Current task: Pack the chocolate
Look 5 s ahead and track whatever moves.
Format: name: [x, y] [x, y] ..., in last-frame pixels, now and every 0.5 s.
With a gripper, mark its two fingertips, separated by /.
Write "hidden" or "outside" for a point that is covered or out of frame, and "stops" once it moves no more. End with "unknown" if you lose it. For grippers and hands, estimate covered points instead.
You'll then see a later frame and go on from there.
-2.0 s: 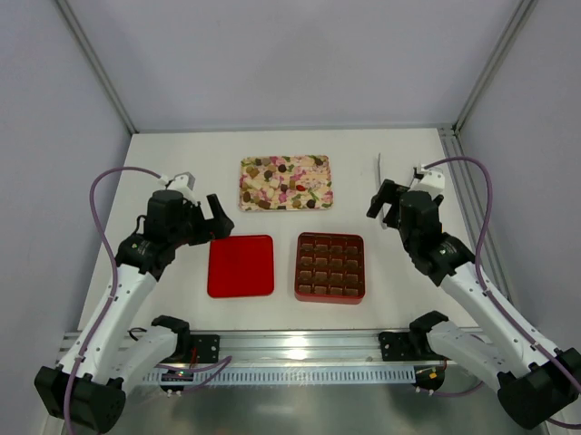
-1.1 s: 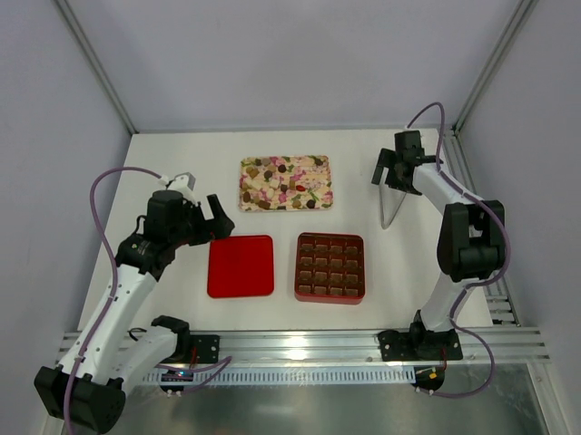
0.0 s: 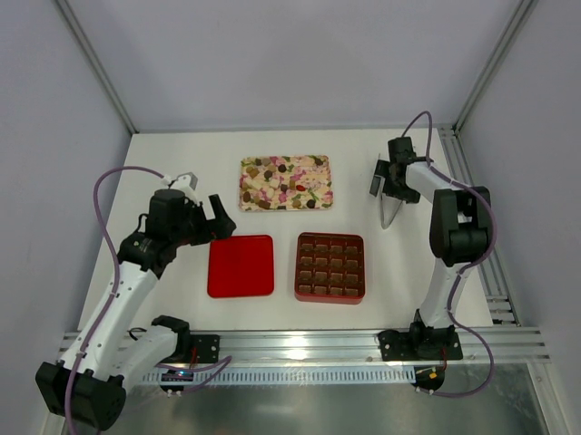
metal tongs: [390, 191] [390, 191] [390, 191] [390, 191] [385, 186] [377, 178] [343, 184] [314, 188] [309, 189] stops
robot's right gripper: [378, 196]/[406, 202] [375, 197]/[402, 203] [378, 198]/[403, 204] [380, 199]/[401, 204] [377, 199]/[394, 202] [370, 179]/[387, 182] [339, 190]/[352, 189] [308, 194]/[319, 192] [304, 196]/[315, 194] stops

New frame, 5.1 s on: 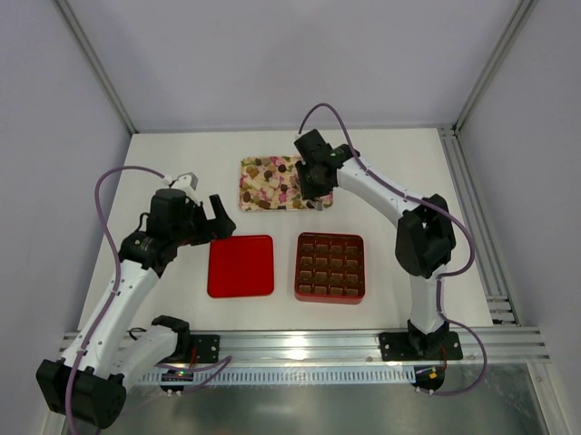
metal tongs: [308, 191] [320, 191] [332, 237] [331, 252] [331, 251] [329, 246] [306, 207] [297, 190] [299, 193] stops
round caramel chocolate: [295, 182] [301, 173] [308, 218] [307, 233] [308, 238] [308, 243] stops
robot's right gripper: [305, 199]/[312, 197] [320, 196]/[327, 194] [332, 243]/[339, 241] [330, 258]/[337, 255] [329, 260]/[339, 257] [328, 257]/[340, 253] [300, 208]/[313, 204] [295, 196]/[307, 192] [298, 202]/[309, 197] stops

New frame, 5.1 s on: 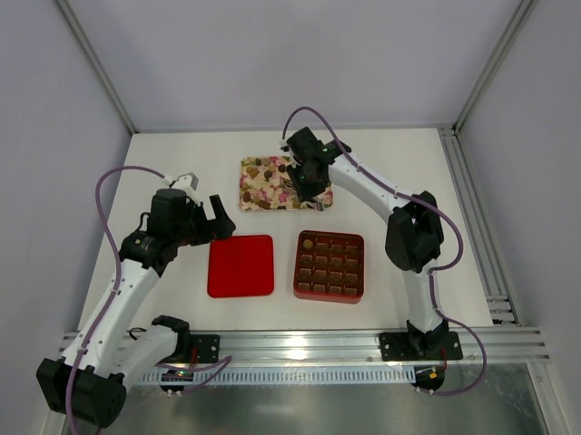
metal tongs: [302, 194] [305, 192] [321, 201] [343, 227] [351, 249] [351, 251] [349, 247] [328, 216] [291, 175] [290, 178] [289, 183]
dark chocolate piece: [286, 185] [286, 183] [297, 188] [316, 211] [324, 233] [325, 237] [324, 240] [322, 246] stops
robot's right gripper: [302, 201]/[309, 198] [305, 199]/[312, 196] [317, 201]/[324, 199] [346, 236]/[353, 233] [348, 258]/[355, 255] [349, 258]/[357, 256] [348, 259]/[358, 256] [325, 220]/[336, 216] [291, 182]/[304, 177] [290, 186]/[303, 182] [288, 192]/[300, 187]

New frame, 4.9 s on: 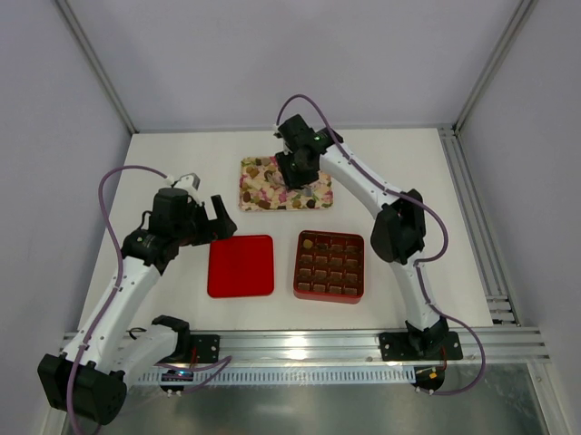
metal tongs: [290, 182] [289, 187] [292, 190] [294, 177] [318, 192] [339, 219] [359, 248] [358, 250] [329, 219] [300, 191] [277, 189]
white chocolate piece: [274, 183] [274, 183] [276, 181] [277, 169] [298, 180] [317, 204] [336, 230] [339, 241] [339, 244] stops
robot's right gripper: [288, 191]/[301, 186] [286, 194]/[299, 190] [289, 195]/[297, 192] [292, 185]/[300, 183] [312, 195]/[320, 192] [350, 237]/[358, 235] [360, 257]/[369, 255] [360, 263]/[371, 260] [353, 253]/[366, 250] [297, 197]/[309, 193] [276, 199]/[287, 194]

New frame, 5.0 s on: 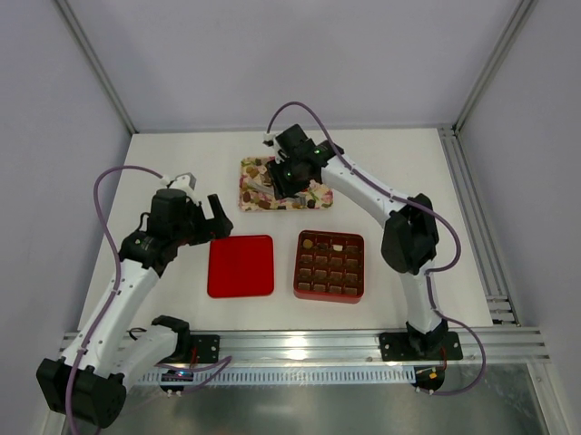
metal tongs: [278, 189] [274, 188] [275, 190] [281, 192] [301, 196] [321, 199] [355, 229] [372, 253] [374, 259] [351, 232] [320, 198]
white chocolate piece: [256, 184] [256, 184] [256, 184] [262, 182] [280, 181] [297, 180] [330, 206] [351, 231] [353, 240] [352, 243] [351, 245]
robot's right gripper: [277, 198]/[288, 193] [274, 196]/[285, 190] [274, 198]/[284, 192] [276, 198]/[283, 194] [280, 185]/[286, 182] [302, 185]/[309, 182] [355, 236]/[362, 234] [371, 262]/[379, 261] [371, 265]/[382, 263] [369, 263]/[381, 262] [321, 207]/[333, 203]

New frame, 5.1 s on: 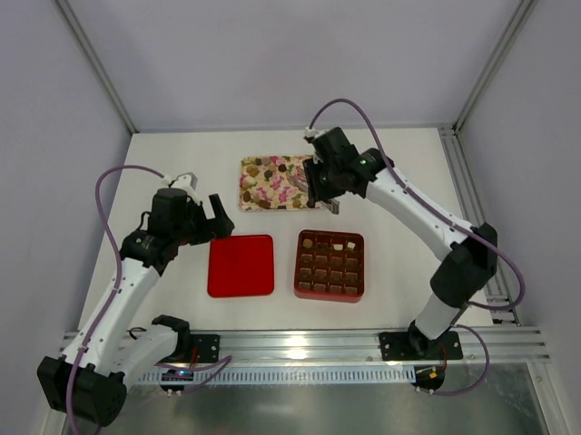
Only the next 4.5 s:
metal tongs: [313, 189] [286, 177] [282, 176] [281, 180] [281, 183] [282, 183] [293, 179] [323, 205] [346, 241] [345, 262]
dark chocolate piece: [268, 174] [268, 174] [268, 174] [268, 174] [268, 174] [270, 172] [276, 166] [300, 186] [317, 219] [314, 242]
robot's right gripper: [311, 198]/[322, 194] [284, 186]/[294, 183] [279, 182]/[290, 178] [279, 188]/[288, 184] [279, 191]/[289, 188] [281, 190]/[288, 187] [287, 177]/[295, 175] [320, 207]/[328, 204] [350, 246]/[358, 244] [344, 270]/[352, 268]

